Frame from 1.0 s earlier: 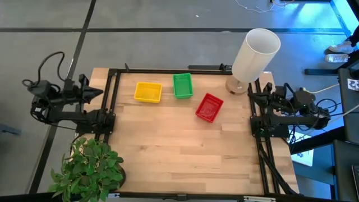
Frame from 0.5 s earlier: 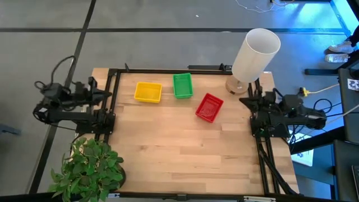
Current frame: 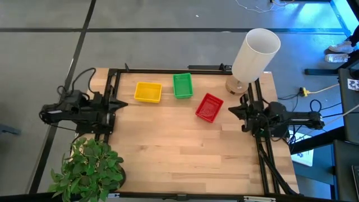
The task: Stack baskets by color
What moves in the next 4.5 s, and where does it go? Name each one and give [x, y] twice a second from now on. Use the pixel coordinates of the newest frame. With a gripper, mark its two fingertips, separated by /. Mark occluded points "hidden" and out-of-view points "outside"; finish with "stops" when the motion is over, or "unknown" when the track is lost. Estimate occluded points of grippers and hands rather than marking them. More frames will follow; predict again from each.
robot's left gripper: [127, 104]/[127, 104] [137, 110]/[137, 110] [140, 117]/[140, 117] stops
robot's right gripper: [229, 109]/[229, 109] [227, 115]/[227, 115] stops

